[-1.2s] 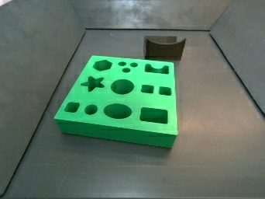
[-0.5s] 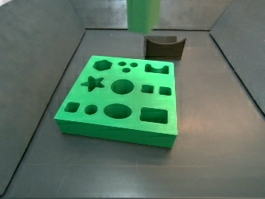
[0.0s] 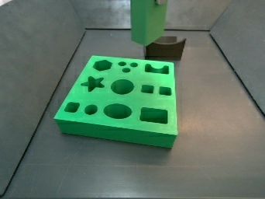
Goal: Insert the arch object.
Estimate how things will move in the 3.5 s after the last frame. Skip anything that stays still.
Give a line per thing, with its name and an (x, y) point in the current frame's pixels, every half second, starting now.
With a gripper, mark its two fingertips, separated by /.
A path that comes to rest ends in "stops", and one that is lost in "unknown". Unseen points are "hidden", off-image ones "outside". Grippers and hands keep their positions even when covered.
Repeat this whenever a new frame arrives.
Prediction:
green arch block: (149, 16) (151, 18) (151, 23) (150, 37) (152, 46) (160, 49) (160, 51) (157, 52)
robot gripper: (161, 4)/(140, 0) (159, 8)/(145, 2) (155, 17)/(149, 10) (149, 38)/(150, 30) (151, 46)/(152, 38) (160, 49)/(161, 41) (160, 51)/(161, 43) (156, 52)/(157, 44)

